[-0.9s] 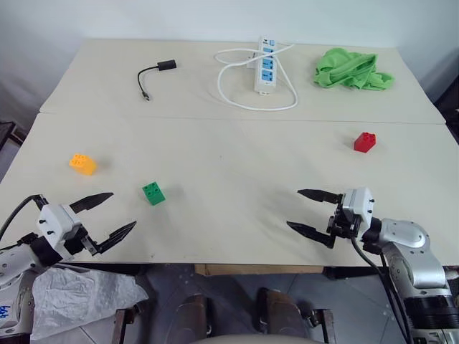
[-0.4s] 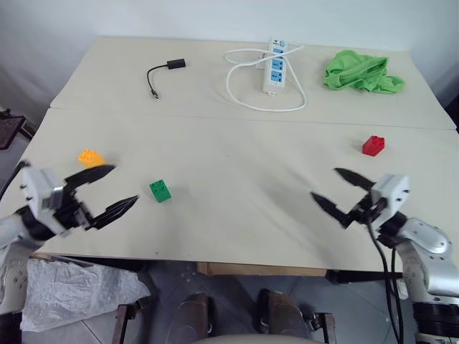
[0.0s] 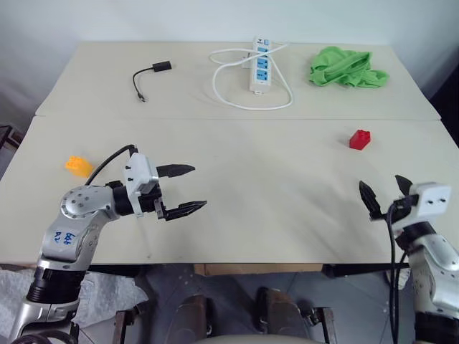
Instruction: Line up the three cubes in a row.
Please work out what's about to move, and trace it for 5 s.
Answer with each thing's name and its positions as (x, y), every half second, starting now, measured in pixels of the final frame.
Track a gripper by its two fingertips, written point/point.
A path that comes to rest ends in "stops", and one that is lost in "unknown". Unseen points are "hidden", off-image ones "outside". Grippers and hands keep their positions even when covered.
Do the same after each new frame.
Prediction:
red cube: (360, 140) (359, 138) (361, 137) (310, 146) (276, 184) (278, 183) (282, 184) stops
green cube: hidden hidden hidden hidden (146, 196) (147, 195) (152, 193) (156, 191) (183, 188) (224, 181) (236, 179)
yellow cube: (79, 166) (77, 166) (75, 168) (72, 168) (73, 168) (75, 167) (81, 163) (87, 160) (80, 164) (79, 164) (83, 162)
left gripper: (195, 168)/(207, 201) (205, 166)/(218, 199) (209, 163)/(222, 197) (196, 169)/(208, 202) (174, 177)/(187, 208) (157, 174)/(173, 205) (140, 179)/(159, 207) (123, 184)/(144, 209) (175, 175)/(186, 197) (224, 171)/(226, 188) (237, 164)/(237, 186)
right gripper: (396, 176)/(360, 181) (384, 130)/(354, 130) (371, 134)/(354, 137) (315, 140)/(305, 151) (277, 170)/(276, 190) (282, 159)/(282, 190) (299, 175)/(299, 210) (316, 191)/(316, 229) (322, 193)/(319, 231) (326, 193)/(320, 230) (325, 196)/(318, 232)

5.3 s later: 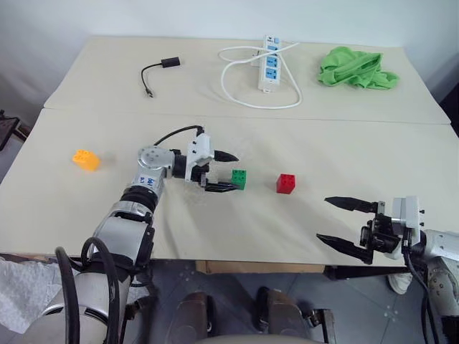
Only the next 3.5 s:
yellow cube: (86, 160) (82, 162) (82, 163) (78, 165) (98, 169) (156, 177) (192, 181) (192, 180)
left gripper: (239, 160)/(240, 187) (114, 187)/(137, 202) (33, 195)/(71, 197) (46, 168)/(80, 171) (86, 164)/(106, 173) (154, 170)/(159, 184) (192, 172)/(193, 188) (196, 169)/(195, 190)
right gripper: (324, 199)/(316, 234) (301, 182)/(294, 219) (284, 174)/(279, 213) (282, 182)/(277, 222) (292, 187)/(284, 225) (307, 196)/(299, 232) (315, 206)/(307, 242) (314, 210)/(306, 246)

